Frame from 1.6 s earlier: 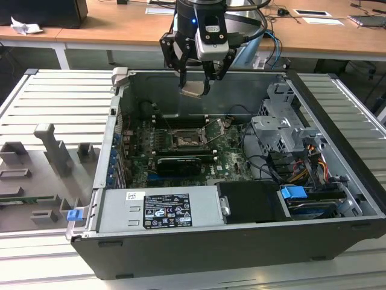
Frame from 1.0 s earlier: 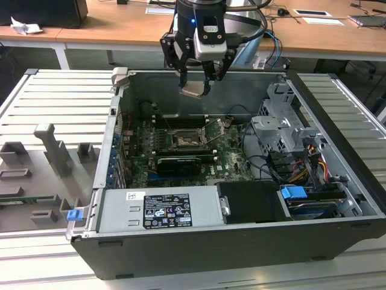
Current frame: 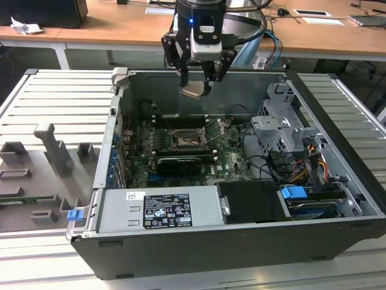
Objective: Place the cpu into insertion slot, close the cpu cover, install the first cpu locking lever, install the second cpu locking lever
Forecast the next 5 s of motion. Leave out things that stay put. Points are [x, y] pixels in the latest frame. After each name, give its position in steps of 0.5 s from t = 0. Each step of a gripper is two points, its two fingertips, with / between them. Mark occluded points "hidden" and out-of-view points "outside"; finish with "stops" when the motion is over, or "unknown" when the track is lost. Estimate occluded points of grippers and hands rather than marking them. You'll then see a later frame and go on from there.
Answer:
gripper: [204, 97]/[185, 91] [205, 98]/[186, 91] [205, 99]/[187, 91] [204, 100]/[186, 92] [202, 101]/[185, 92] [202, 102]/[185, 93] [202, 103]/[185, 93] [201, 103]/[186, 94] stops

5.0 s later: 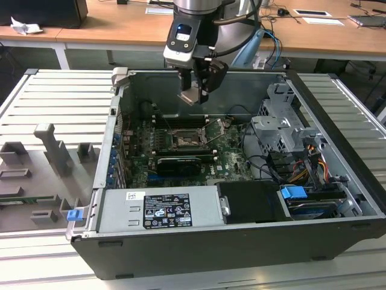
square silver CPU: [192, 95] [192, 97] [192, 97] [191, 98] [190, 99] [190, 99] [189, 100] [189, 100] stops
gripper: [201, 106]/[187, 95] [201, 108]/[188, 96] [200, 108]/[187, 97] [199, 109]/[187, 98] [198, 110]/[186, 98] [197, 110]/[186, 99] [196, 111]/[185, 99] [195, 111]/[184, 99] [194, 112]/[184, 100] stops

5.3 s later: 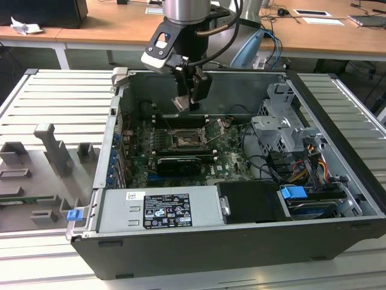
square silver CPU: [186, 103] [186, 104] [186, 106] [186, 107] [186, 109] [186, 110] [186, 112] [187, 113] [187, 115] [188, 117] [189, 118]
gripper: [192, 113]/[183, 101] [192, 115]/[184, 102] [191, 116]/[185, 103] [191, 118]/[185, 105] [191, 120]/[185, 106] [191, 121]/[185, 108] [190, 124]/[187, 110] [189, 125]/[187, 112] [190, 126]/[188, 112] [191, 126]/[189, 113] [192, 128]/[191, 115]

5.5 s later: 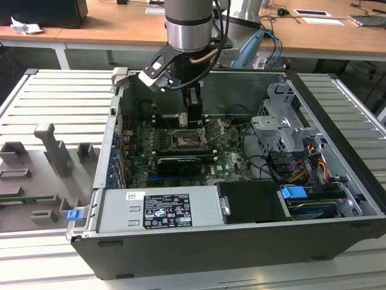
square silver CPU: [190, 120] [190, 121] [190, 121] [190, 123] [190, 125] [190, 126] [190, 128] [190, 130] [190, 131] stops
gripper: [192, 131]/[190, 118] [192, 132]/[190, 119] [192, 133]/[190, 119] [192, 134]/[189, 121] [192, 136]/[189, 122] [192, 137]/[190, 124] [192, 139]/[190, 126] [191, 140]/[189, 127] stops

